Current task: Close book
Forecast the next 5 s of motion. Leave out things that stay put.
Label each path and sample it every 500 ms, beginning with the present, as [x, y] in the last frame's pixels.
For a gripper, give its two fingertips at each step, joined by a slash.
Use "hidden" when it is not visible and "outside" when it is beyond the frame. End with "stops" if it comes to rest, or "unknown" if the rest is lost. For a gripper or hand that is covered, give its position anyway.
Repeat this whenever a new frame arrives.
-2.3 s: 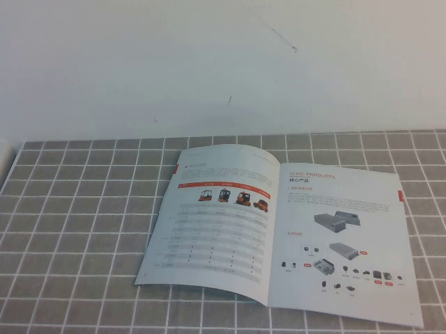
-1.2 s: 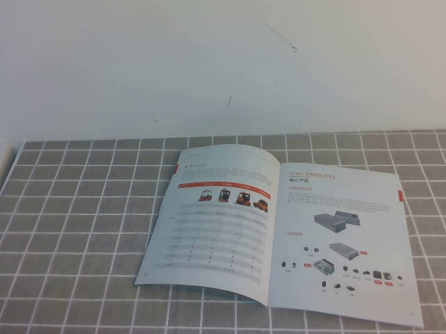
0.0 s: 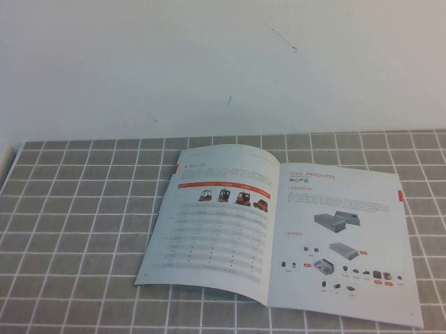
white logistics brochure book: [279, 233] [279, 233] [279, 233] [279, 233] [279, 233] [279, 233] [279, 233] [278, 233] [281, 232] [297, 231] [313, 235]
left gripper: outside outside outside outside [56, 164]/[61, 201] [128, 170]/[128, 177] [171, 205]/[170, 212] [168, 208]/[167, 214] [173, 213]/[172, 218] [196, 208]/[195, 217] [182, 148]/[178, 168]
right gripper: outside outside outside outside outside [425, 191]/[427, 200] [366, 235]/[369, 242] [367, 241]/[371, 249] [368, 246]/[373, 255] [368, 246]/[373, 255] outside

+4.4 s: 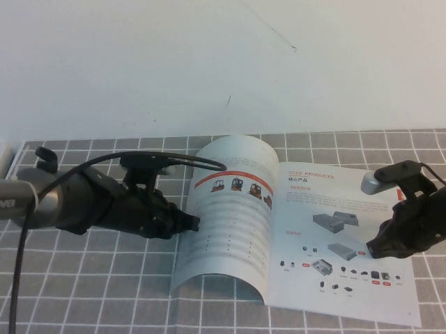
white logistics brochure book: [293, 230] [310, 234] [326, 238] [339, 241] stops
left gripper: [199, 221]/[198, 227] [185, 160]/[181, 178] [171, 99]/[165, 129] [143, 71]/[138, 117] [62, 170]/[72, 251] [46, 209]/[60, 295] [48, 232]/[61, 316] [49, 250]/[63, 333] outside outside outside

